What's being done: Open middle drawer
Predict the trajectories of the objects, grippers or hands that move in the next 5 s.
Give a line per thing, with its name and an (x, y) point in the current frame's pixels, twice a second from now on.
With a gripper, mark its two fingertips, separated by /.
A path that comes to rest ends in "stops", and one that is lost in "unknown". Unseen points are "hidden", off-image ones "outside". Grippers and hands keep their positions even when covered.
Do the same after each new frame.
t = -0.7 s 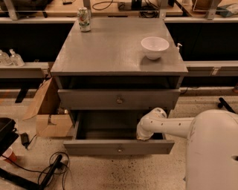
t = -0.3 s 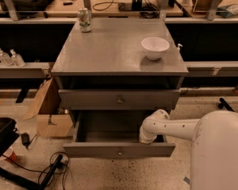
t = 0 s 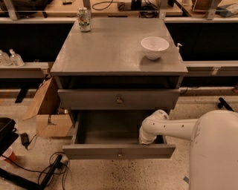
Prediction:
gray wooden drawer with knob: (119, 133) (119, 135) (119, 137) (119, 137) (119, 139) (119, 140) stops
robot gripper: (142, 147)/(141, 144) (145, 150)/(144, 147) (147, 152)/(146, 149) (148, 153)/(147, 150) (149, 153)/(146, 142) (150, 153)/(145, 135) (150, 154)/(146, 138) (149, 154)/(146, 144) (148, 154)/(147, 151) (150, 157)/(149, 154) (151, 160)/(150, 156)

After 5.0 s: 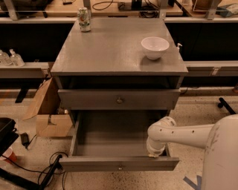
robot gripper: (151, 160)/(150, 156) (151, 160)/(150, 156) (151, 160)/(150, 156) (152, 159)/(150, 154) (152, 158)/(149, 146) (152, 159)/(148, 141) (152, 159)/(148, 142) (153, 155)/(151, 149) (157, 143)/(156, 140) (169, 129)/(168, 124) (184, 118)/(183, 113)

